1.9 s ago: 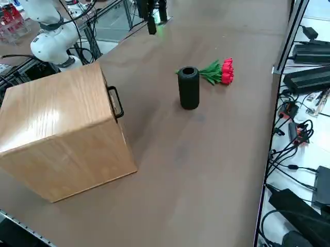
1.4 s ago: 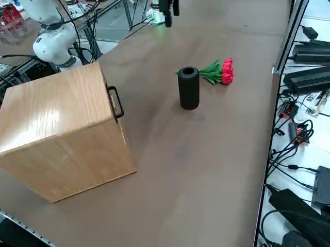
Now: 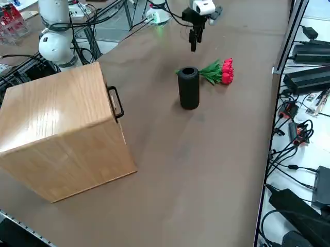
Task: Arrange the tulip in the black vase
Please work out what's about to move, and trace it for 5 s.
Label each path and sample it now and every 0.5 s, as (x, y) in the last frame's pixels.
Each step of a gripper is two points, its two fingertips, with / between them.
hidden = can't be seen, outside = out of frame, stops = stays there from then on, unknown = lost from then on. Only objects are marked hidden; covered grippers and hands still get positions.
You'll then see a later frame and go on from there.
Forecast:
red tulip bouquet: (208, 73) (208, 73) (208, 73) (208, 73) (208, 73) (208, 73) (208, 73) (211, 70) (214, 65) (216, 56) (217, 46)
gripper: (193, 52)/(199, 43) (194, 62)/(200, 53) (193, 69)/(199, 60) (193, 74)/(199, 65) (193, 77)/(199, 68) (194, 78)/(199, 71) (196, 77)/(198, 74) (198, 75)/(199, 74) (202, 67)/(203, 66) (201, 58)/(202, 57) (198, 45)/(199, 44)

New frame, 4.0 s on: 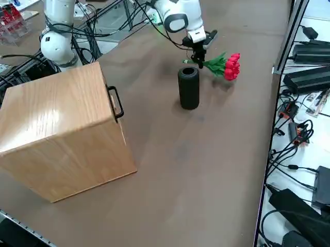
red tulip bouquet: (214, 65) (216, 56) (217, 46) (219, 36) (221, 25) (213, 23) (204, 22) (197, 23) (195, 24) stops
gripper: (202, 67)/(203, 66) (201, 58)/(202, 57) (198, 45)/(199, 44) (200, 41)/(201, 40) (200, 38)/(202, 38) (199, 35)/(201, 35) (193, 39)/(195, 39) (189, 46)/(191, 46) (187, 44)/(190, 45) (189, 44)/(191, 44) (193, 49)/(195, 49)

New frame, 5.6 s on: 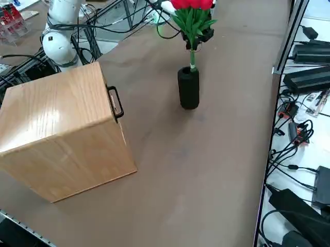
red tulip bouquet: (193, 25) (190, 26) (189, 29) (190, 35) (191, 42) (193, 50) (192, 59) (190, 65) stops
gripper: (190, 48)/(192, 48) (188, 46)/(190, 47) (186, 51)/(189, 51) (186, 57)/(188, 57) (187, 64)/(189, 64) (188, 69)/(190, 70) (183, 67)/(196, 69) (183, 58)/(202, 61) (187, 39)/(206, 41) (188, 28)/(206, 32) (190, 13)/(206, 18)

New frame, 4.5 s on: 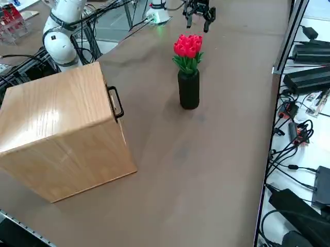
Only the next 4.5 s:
gripper: (188, 28)/(206, 32) (190, 13)/(206, 18) (191, 11)/(205, 14) (192, 17)/(205, 17) (192, 32)/(203, 29) (186, 43)/(196, 35) (174, 53)/(184, 41) (165, 48)/(175, 35) (156, 41)/(167, 29) (154, 37)/(166, 26)

